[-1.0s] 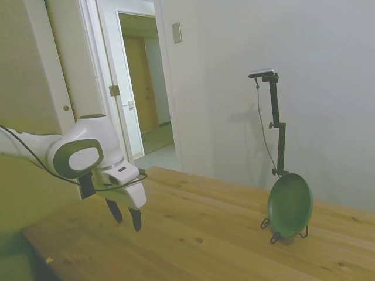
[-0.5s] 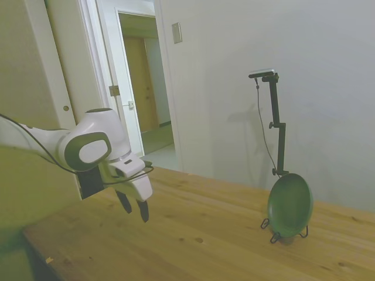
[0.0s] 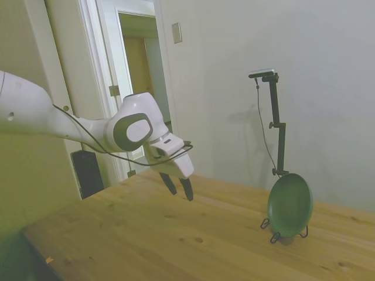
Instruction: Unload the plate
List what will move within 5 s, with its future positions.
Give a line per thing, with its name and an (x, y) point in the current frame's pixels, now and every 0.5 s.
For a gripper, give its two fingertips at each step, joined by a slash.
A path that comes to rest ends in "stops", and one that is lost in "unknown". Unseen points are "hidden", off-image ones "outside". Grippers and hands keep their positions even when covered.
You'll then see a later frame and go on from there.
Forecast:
gripper: (193, 198)/(178, 192) (234, 187)/(217, 182) (251, 183)/(235, 179) (282, 171)/(261, 173) (310, 179)/(282, 181) (314, 184)/(285, 184) (317, 178)/(288, 181) (324, 176)/(294, 181) (332, 179)/(302, 185) (328, 183)/(298, 189) (319, 184)/(300, 187)

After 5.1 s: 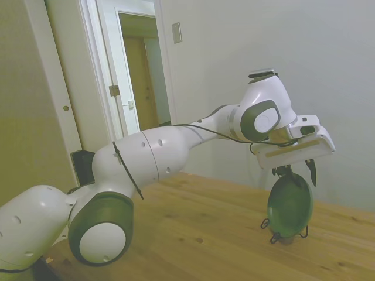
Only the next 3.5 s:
green plate: (290, 205) (288, 201) (273, 187) (237, 175) (213, 181) (216, 190) (218, 198) (218, 199)
gripper: (316, 184)/(301, 187) (309, 183)/(307, 183) (299, 171)/(299, 171) (250, 155)/(250, 155) (227, 173)/(227, 173) (233, 185)/(233, 185) (239, 203)/(239, 203) (240, 203)/(240, 203)

